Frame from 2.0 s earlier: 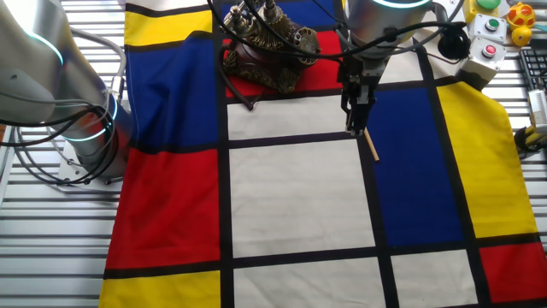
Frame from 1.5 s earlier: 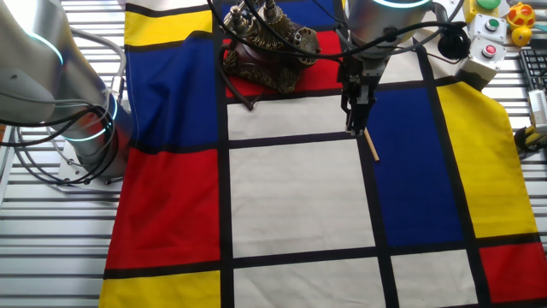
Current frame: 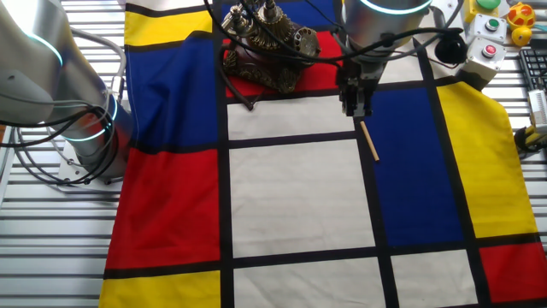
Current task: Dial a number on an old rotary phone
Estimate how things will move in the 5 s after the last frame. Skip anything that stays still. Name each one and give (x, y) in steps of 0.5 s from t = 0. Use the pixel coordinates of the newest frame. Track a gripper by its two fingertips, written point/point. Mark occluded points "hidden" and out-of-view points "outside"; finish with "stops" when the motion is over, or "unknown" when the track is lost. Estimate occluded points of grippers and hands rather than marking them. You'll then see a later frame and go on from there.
gripper: (347, 112)/(347, 113) (347, 114)/(347, 114) (349, 120)/(349, 120) (361, 130)/(361, 130) (374, 138)/(374, 138) (379, 141)/(379, 141) (382, 140)/(382, 140) (381, 139)/(381, 139) (375, 144)/(375, 144) stops

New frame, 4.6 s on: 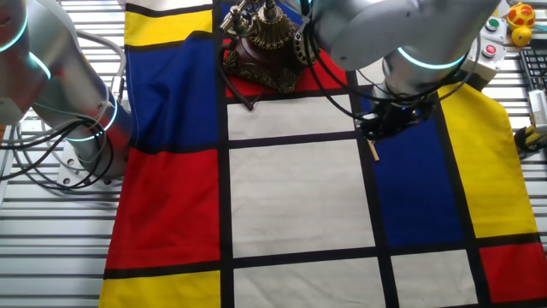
gripper: (375, 144)/(375, 144) (375, 144)/(375, 144) (376, 144)/(376, 144) (391, 143)/(395, 142) (381, 147)/(396, 143) (381, 148)/(389, 146) (376, 148)/(384, 146) (375, 148)/(383, 146) (374, 149)/(382, 147) stops

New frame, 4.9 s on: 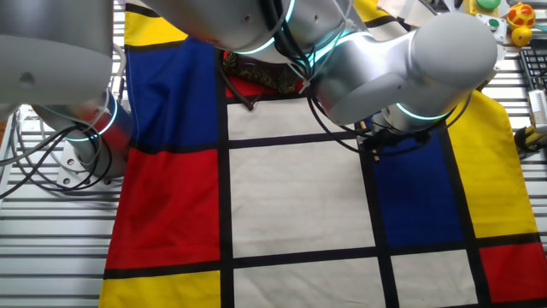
wooden stick: (370, 141) (370, 141) (370, 141) (370, 141) (370, 141) (370, 141) (370, 141) (371, 140) (373, 139) (381, 130) (385, 121)
gripper: (372, 150)/(380, 148) (371, 151)/(379, 149) (370, 151)/(378, 149) (369, 151)/(378, 149) (369, 150)/(377, 149) (370, 150)/(378, 149) (370, 150)/(378, 149) (370, 150)/(378, 149) (370, 150)/(378, 149) (382, 138)/(385, 137) (388, 128)/(391, 128)

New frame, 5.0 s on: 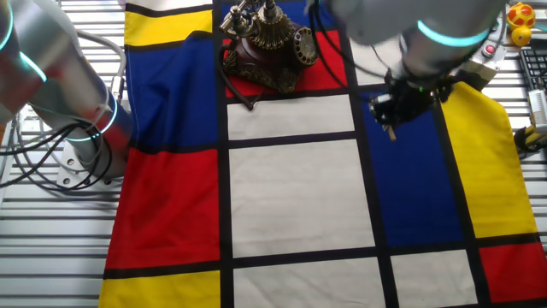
wooden stick: (385, 121) (384, 108) (384, 105) (384, 102) (384, 101) (384, 101) (377, 86) (360, 73) (343, 59) (338, 54) (345, 58)
gripper: (388, 128)/(391, 128) (387, 117)/(390, 116) (387, 113)/(390, 112) (387, 109)/(390, 108) (388, 109)/(391, 108) (388, 109)/(391, 108) (378, 90)/(381, 89) (351, 66)/(353, 65) (342, 61)/(344, 59) (343, 62)/(345, 60) (357, 69)/(359, 67)

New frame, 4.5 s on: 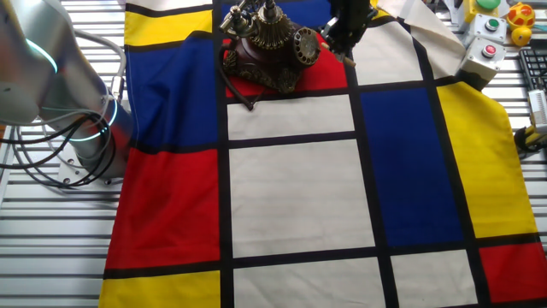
wooden stick: (338, 54) (345, 58) (353, 62) (345, 58) (337, 53) (331, 50) (331, 49) (331, 49) (326, 49) (320, 48) (317, 45)
gripper: (343, 62)/(345, 60) (357, 69)/(359, 67) (357, 69)/(359, 68) (348, 61)/(351, 59) (335, 56)/(337, 55) (334, 57)/(336, 56) (336, 57)/(338, 55) (336, 56)/(338, 55) (329, 55)/(331, 54) (324, 54)/(326, 53) (322, 52)/(325, 51)

